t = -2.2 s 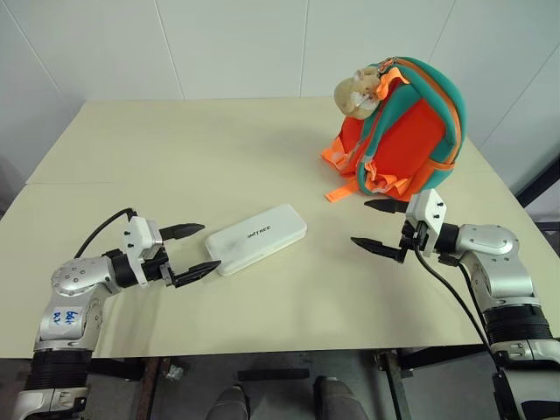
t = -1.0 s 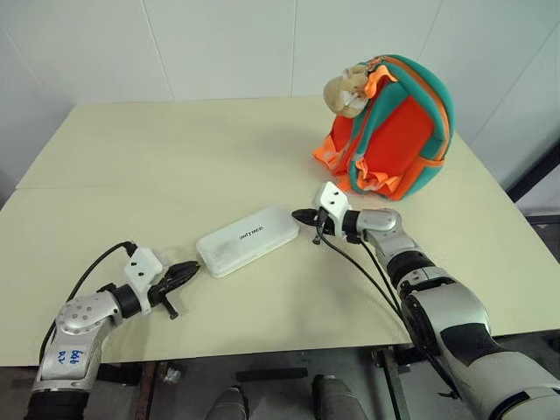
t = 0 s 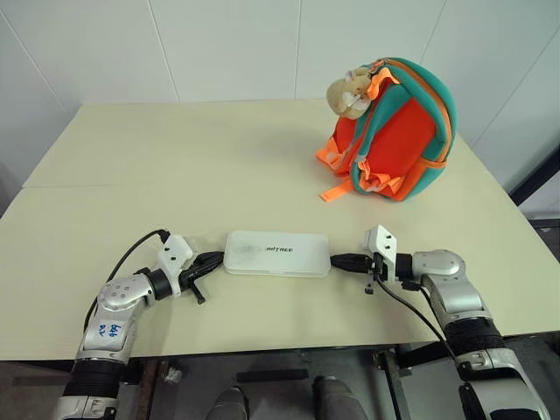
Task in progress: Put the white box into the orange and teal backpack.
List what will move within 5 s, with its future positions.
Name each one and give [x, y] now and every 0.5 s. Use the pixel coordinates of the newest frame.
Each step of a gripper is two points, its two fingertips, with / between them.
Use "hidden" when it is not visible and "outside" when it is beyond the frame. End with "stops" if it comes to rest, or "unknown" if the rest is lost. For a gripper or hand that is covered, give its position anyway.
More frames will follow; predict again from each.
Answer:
white plastic box: [277, 254] [285, 254] [286, 254] [285, 254] [284, 255] [274, 250] [264, 242] [254, 235] [250, 235] [221, 227] [181, 211]
orange and teal backpack: [398, 130] [398, 130] [398, 130] [398, 130] [398, 130] [398, 130] [398, 130] [396, 129] [384, 124] [357, 134] [329, 166]
beige plush keychain: [354, 94] [354, 94] [354, 94] [354, 94] [354, 94] [354, 94] [354, 94] [350, 91] [332, 79] [298, 91] [266, 146]
left gripper: [224, 253]/[224, 258] [219, 256]/[229, 272] [211, 247]/[227, 264] [227, 248]/[239, 254] [248, 251]/[256, 246] [249, 252]/[257, 248] [245, 248]/[252, 245] [238, 244]/[245, 240] [236, 246]/[243, 241] [211, 242]/[216, 236] [175, 232]/[179, 224]
right gripper: [331, 257]/[331, 262] [349, 245]/[346, 258] [352, 235]/[349, 266] [344, 238]/[340, 272] [335, 242]/[331, 276] [350, 218]/[339, 249] [372, 187]/[353, 214] [376, 144]/[348, 166] [337, 128]/[317, 140] [318, 146]/[310, 147] [329, 192]/[324, 194]

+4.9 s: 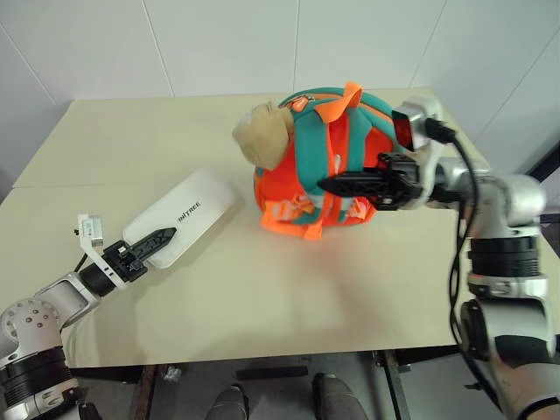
white plastic box: [179, 218] [191, 185] [211, 167] [212, 158] [210, 184] [191, 162] [192, 160] hidden hidden hidden hidden
orange and teal backpack: [329, 159] [329, 189] [331, 192] [333, 200] [333, 204] [332, 198] [332, 198] [336, 199] stops
beige plush keychain: [263, 136] [277, 178] [285, 187] [279, 193] [277, 200] [279, 193] [287, 196] [281, 190] [275, 184] [268, 176] [270, 158]
left gripper: [173, 236]/[177, 229] [184, 216]/[189, 207] [196, 204]/[201, 195] [194, 190]/[200, 185] [188, 198]/[196, 204] [172, 182]/[177, 182] [181, 186]/[186, 186] [229, 184]/[232, 189] [277, 183]/[279, 191] [300, 172]/[301, 194] [283, 155]/[291, 180]
right gripper: [322, 181]/[317, 184] [347, 226]/[342, 228] [343, 235]/[338, 237] [349, 245]/[344, 248] [347, 244]/[343, 247] [346, 241]/[341, 244] [345, 239]/[340, 242] [340, 240]/[335, 243] [335, 242]/[330, 244] [331, 243]/[325, 246] [330, 244]/[325, 247]

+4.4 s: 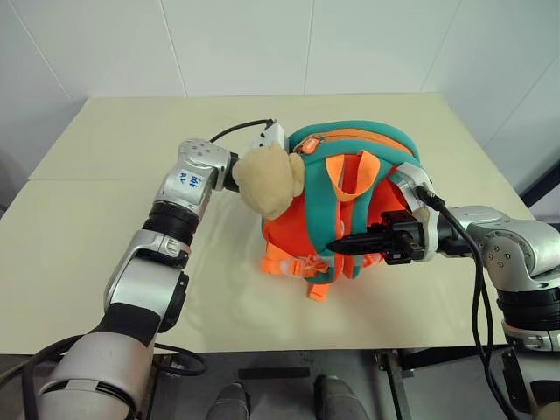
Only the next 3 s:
beige plush keychain: [268, 180] [269, 161] [271, 143] [263, 141] [224, 201] [225, 224] [236, 241]
left gripper: [303, 176]/[303, 197] [287, 158]/[293, 183] [270, 141]/[283, 169] [251, 147]/[264, 168] [215, 202]/[219, 215] [214, 222]/[220, 243] [203, 241]/[214, 270]
right gripper: [331, 243]/[326, 246] [330, 244]/[325, 247] [330, 245]/[325, 247] [330, 246]/[325, 249] [331, 253]/[326, 255] [349, 246]/[341, 263] [371, 233]/[361, 266]

